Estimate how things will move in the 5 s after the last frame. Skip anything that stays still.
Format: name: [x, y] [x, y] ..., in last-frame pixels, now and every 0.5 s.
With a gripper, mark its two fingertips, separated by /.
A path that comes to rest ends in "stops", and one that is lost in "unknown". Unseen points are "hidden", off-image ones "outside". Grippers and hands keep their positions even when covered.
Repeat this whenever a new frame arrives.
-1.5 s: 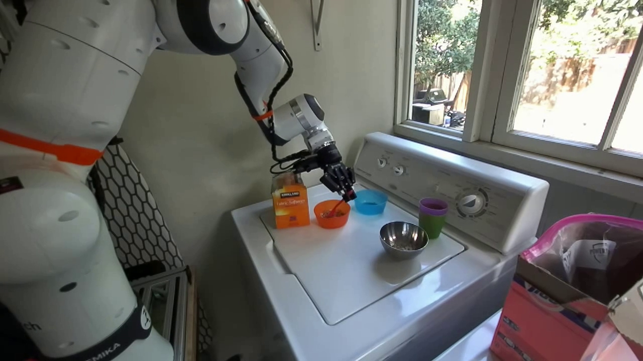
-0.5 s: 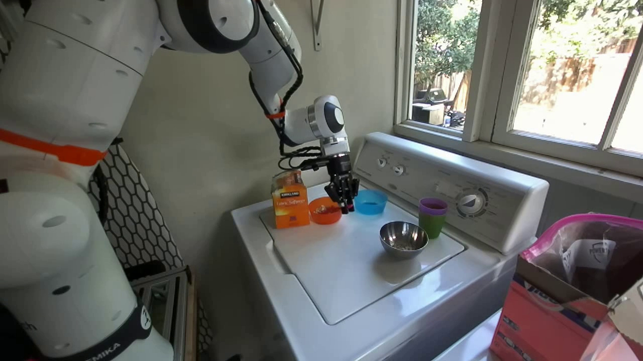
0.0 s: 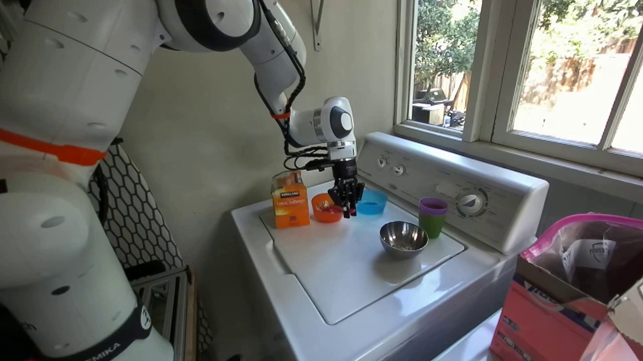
pink-handled spoon: [336, 209] [336, 209] [337, 209] [338, 209] [339, 210] [340, 210] [341, 211] [342, 212] [344, 211] [355, 218] [368, 228]
gripper: [348, 217]/[354, 216] [349, 218]/[355, 216] [351, 216]/[356, 214] [349, 220]/[355, 218] [348, 227]/[355, 225] [350, 220]/[356, 219] [350, 220]/[357, 218] [349, 224]/[357, 222] [351, 223]/[358, 222] [359, 234]/[367, 234] [363, 246]/[372, 247]

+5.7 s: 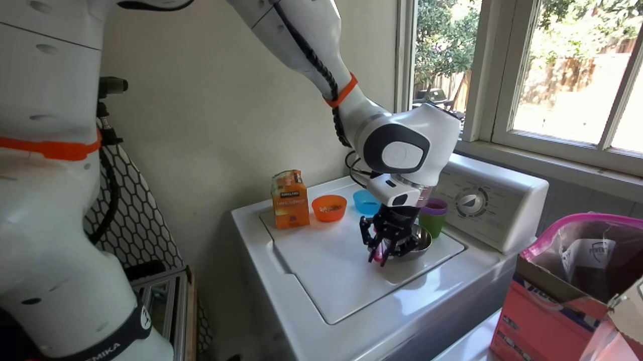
pink-handled spoon: [384, 241] [388, 240] [398, 241] [409, 239] [413, 235] [414, 230] [416, 224] [415, 220] [413, 220] [414, 220] [423, 208]
gripper: [371, 261]/[380, 265] [374, 262]/[384, 267] [384, 264]/[395, 269] [406, 258]/[418, 260] [421, 245]/[433, 243] [424, 231]/[435, 227] [427, 215]/[437, 210] [425, 206]/[435, 201] [415, 216]/[426, 213] [407, 234]/[418, 233] [427, 214]/[439, 212]

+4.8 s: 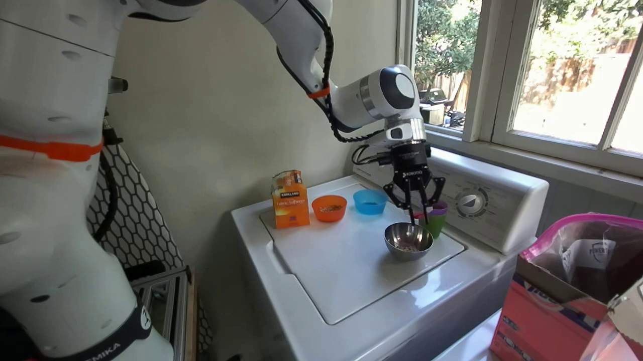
pink-handled spoon: [414, 221] [434, 194] [438, 185] [440, 180] [437, 187] [437, 193] [437, 194] [438, 193] [439, 195] [438, 196] [442, 193]
gripper: [416, 226]/[427, 224] [448, 193]/[459, 189] [458, 176]/[468, 170] [453, 179]/[463, 174] [453, 186]/[462, 181] [453, 194]/[462, 190] [451, 193]/[459, 189] [454, 189]/[462, 186] [456, 192]/[464, 189] [451, 192]/[457, 189] [464, 185]/[470, 182]

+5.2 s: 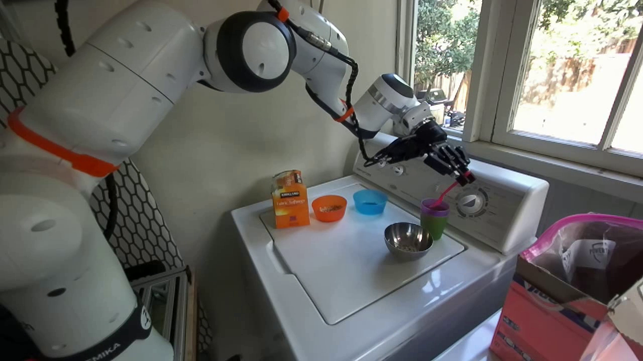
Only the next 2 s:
pink-handled spoon: [446, 192] [444, 194] [442, 199] [440, 208] [432, 211]
gripper: [468, 182]/[474, 180] [465, 185]/[470, 183] [462, 192]/[466, 191] [454, 196]/[465, 192] [438, 192]/[461, 186]

